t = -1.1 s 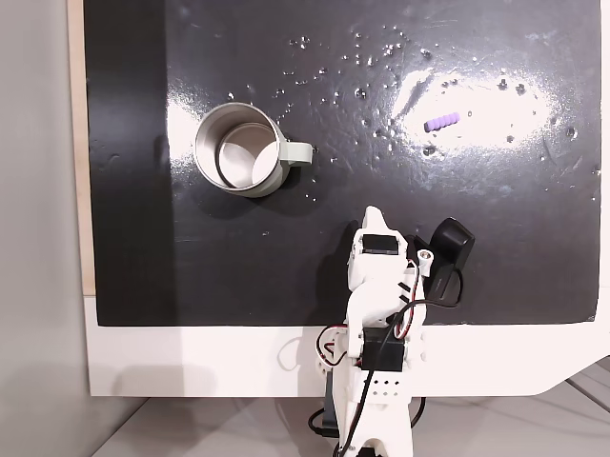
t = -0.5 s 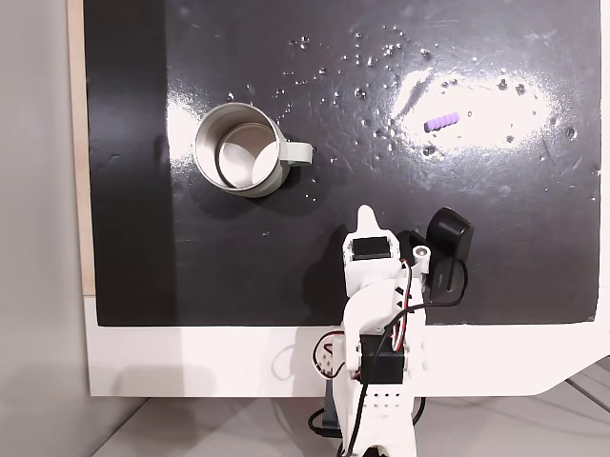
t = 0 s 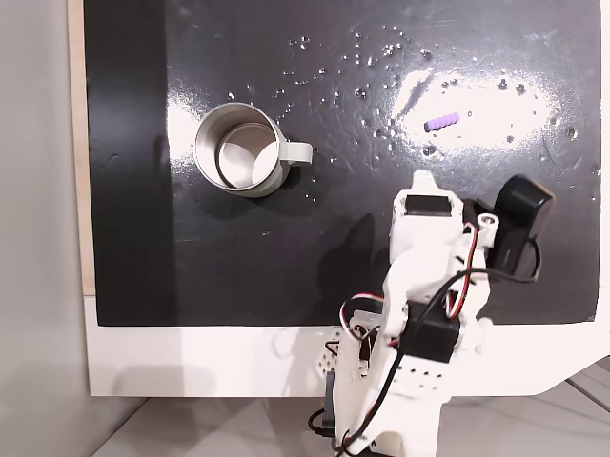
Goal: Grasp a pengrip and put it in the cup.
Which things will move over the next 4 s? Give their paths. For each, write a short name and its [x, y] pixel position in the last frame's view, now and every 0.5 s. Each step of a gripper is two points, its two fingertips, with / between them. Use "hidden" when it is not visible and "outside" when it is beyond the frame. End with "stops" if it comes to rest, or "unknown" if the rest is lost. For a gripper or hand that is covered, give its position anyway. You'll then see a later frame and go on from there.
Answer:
purple pen grip: [441, 122] hidden hidden hidden hidden [444, 121] [431, 103] [380, 96] hidden
gripper: [419, 183]/[419, 183] [437, 143]/[441, 102] [445, 135]/[450, 93] [449, 132]/[453, 96] [446, 132]/[448, 115] [448, 128]/[449, 128] [447, 107]/[447, 107] [356, 106]/[356, 105] [251, 140]/[251, 140]

